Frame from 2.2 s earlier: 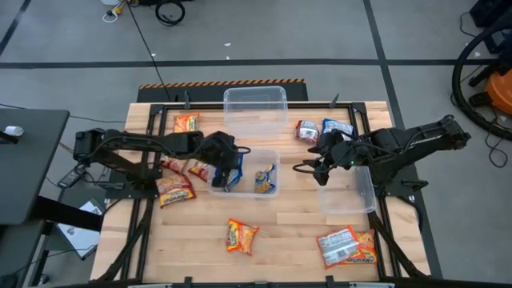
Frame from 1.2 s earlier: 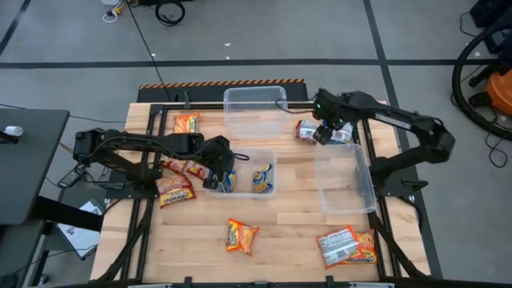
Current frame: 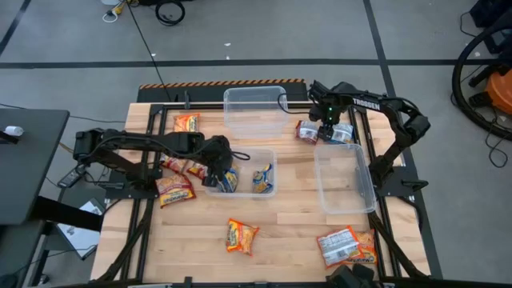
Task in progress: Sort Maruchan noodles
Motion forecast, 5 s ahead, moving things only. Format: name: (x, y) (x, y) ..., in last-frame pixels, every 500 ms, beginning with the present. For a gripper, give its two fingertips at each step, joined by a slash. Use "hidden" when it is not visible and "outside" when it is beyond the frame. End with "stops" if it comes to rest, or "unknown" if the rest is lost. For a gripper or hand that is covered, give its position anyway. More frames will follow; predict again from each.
blue noodle packet: (338, 133) (338, 133) (340, 132) (329, 131) (314, 130) (300, 129) (277, 146) (253, 163) (243, 169) (243, 169) (249, 171)
robot's left gripper: (228, 163)/(226, 169) (228, 157)/(227, 164) (227, 153)/(227, 160) (225, 149)/(226, 156) (216, 142)/(217, 149) (193, 152)/(195, 158) (196, 173)/(197, 179) (203, 177)/(204, 184) (209, 173)/(210, 180) (212, 167)/(212, 173) (214, 163)/(214, 170)
robot's right gripper: (324, 135)/(328, 125) (324, 132)/(328, 122) (323, 136)/(324, 128) (324, 129)/(324, 129) (323, 107)/(323, 107) (293, 119)/(293, 119) (250, 147)/(250, 147) (235, 161)/(235, 161) (235, 162)/(235, 162) (238, 165)/(238, 164) (243, 169)/(244, 161)

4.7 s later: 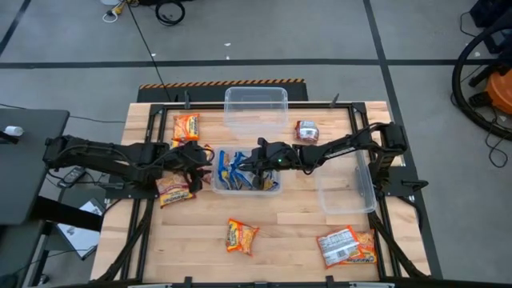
blue noodle packet: (244, 170) (252, 172) (258, 173) stops
blue noodle packet: (229, 171) (232, 170) (240, 170) stops
red noodle packet: (307, 131) (307, 131) hidden (307, 131) (307, 131) (304, 130) (302, 126) (298, 119) (298, 115) (307, 109) (324, 140)
clear plastic container: (247, 171) (249, 170) (258, 170) stops
robot's left gripper: (213, 165)/(213, 171) (214, 165)/(214, 171) (220, 164)/(220, 171) (213, 163)/(213, 169) (212, 160)/(213, 166) (213, 158)/(214, 164) (212, 154)/(214, 160) (212, 153)/(214, 159) (212, 154)/(214, 160) (212, 160)/(214, 166) (210, 154)/(212, 160)
robot's right gripper: (239, 167)/(239, 164) (248, 165)/(250, 158) (289, 134)/(296, 124) (311, 125)/(323, 123) (312, 130)/(322, 133) (304, 131)/(313, 137) (302, 126)/(309, 134) (303, 119)/(307, 123) (303, 115)/(305, 116) (311, 104)/(313, 104) (339, 146)/(340, 145)

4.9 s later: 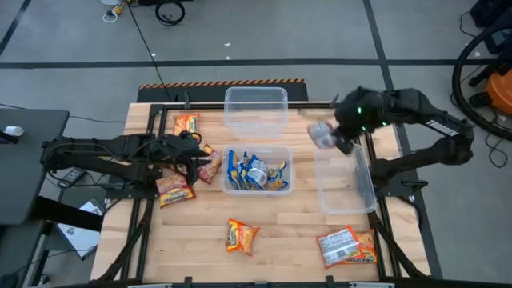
red noodle packet: (322, 134) (334, 162) hidden hidden (335, 163) stops
robot's left gripper: (210, 155)/(212, 161) (208, 158)/(210, 163) (208, 163)/(209, 169) (208, 162)/(209, 168) (208, 159)/(210, 165) (201, 164)/(203, 169) (190, 172)/(195, 180) (193, 169)/(197, 178) (190, 169)/(196, 177) (197, 174)/(197, 174) (196, 162)/(196, 162)
robot's right gripper: (332, 135)/(333, 134) (342, 163)/(342, 161) (341, 169)/(340, 167) (338, 167)/(337, 163) (339, 162)/(336, 157) (342, 157)/(341, 152) (331, 135)/(333, 129) (323, 120)/(326, 113) (323, 120)/(327, 114) (322, 123)/(325, 117) (309, 120)/(310, 113)

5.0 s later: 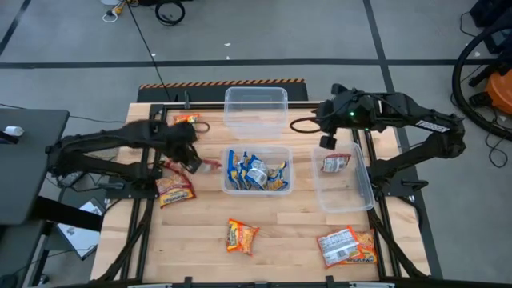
red noodle packet: (205, 165) (204, 140) (210, 151) (216, 162) (229, 164) (241, 166) (288, 167) (333, 167) (335, 168) (333, 170) (333, 172)
robot's left gripper: (196, 162)/(196, 162) (194, 140)/(194, 140) (211, 151)/(211, 151) (218, 159)/(218, 159) (223, 159)/(223, 159) (213, 143)/(214, 150) (188, 124)/(192, 136) (207, 157)/(209, 168) (204, 188)/(207, 197) (195, 185)/(201, 192) (187, 180)/(194, 189)
robot's right gripper: (309, 120)/(310, 113) (245, 134)/(246, 119) (225, 153)/(224, 137) (227, 161)/(226, 151) (226, 156)/(226, 155) (238, 154)/(238, 154) (307, 158)/(307, 158) (344, 158)/(344, 158) (341, 167)/(341, 167) (339, 165)/(340, 163) (341, 164)/(344, 155)

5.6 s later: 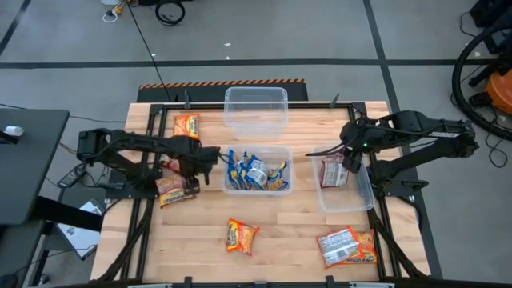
red noodle packet: (174, 190) (174, 190) (174, 191) (172, 191) (188, 180) (208, 166) (249, 149) (259, 164) (271, 163) (283, 162) (299, 164)
robot's left gripper: (190, 176)/(192, 187) (194, 176)/(193, 184) (185, 179)/(184, 184) (183, 182)/(182, 182) (185, 172)/(185, 172) (209, 159)/(209, 159) (244, 138)/(244, 138) (257, 151)/(257, 151) (259, 156)/(259, 156) (257, 154)/(256, 162) (210, 143)/(210, 157)
robot's right gripper: (339, 153)/(343, 143) (339, 155)/(343, 145) (339, 155)/(343, 145) (335, 145)/(340, 136) (317, 136)/(322, 126) (294, 143)/(299, 130) (258, 152)/(263, 135) (260, 158)/(264, 144) (258, 160)/(260, 154) (259, 158)/(259, 158) (321, 158)/(321, 158)

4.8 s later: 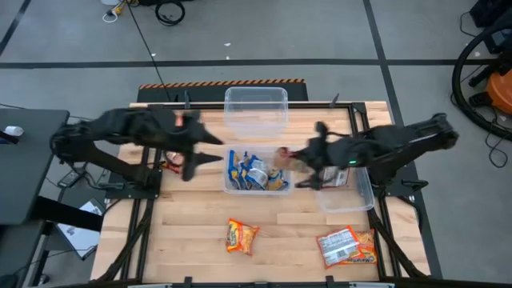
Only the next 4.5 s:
red noodle packet: (290, 161) (312, 169) (334, 177) (330, 183) (329, 186) stops
robot's left gripper: (223, 144)/(222, 159) (218, 142)/(220, 154) (235, 137)/(239, 148) (241, 140)/(246, 150) (229, 145)/(235, 154) (183, 140)/(193, 145) (183, 139)/(192, 141) (183, 143)/(189, 143) (192, 154)/(197, 154) (182, 147)/(188, 147)
robot's right gripper: (291, 156)/(291, 155) (338, 170)/(338, 170) (328, 181)/(328, 180) (324, 183)/(324, 178) (327, 175)/(327, 168) (315, 139)/(318, 132) (298, 142)/(302, 135) (285, 132)/(288, 124) (285, 130)/(288, 122) (287, 125)/(290, 117)

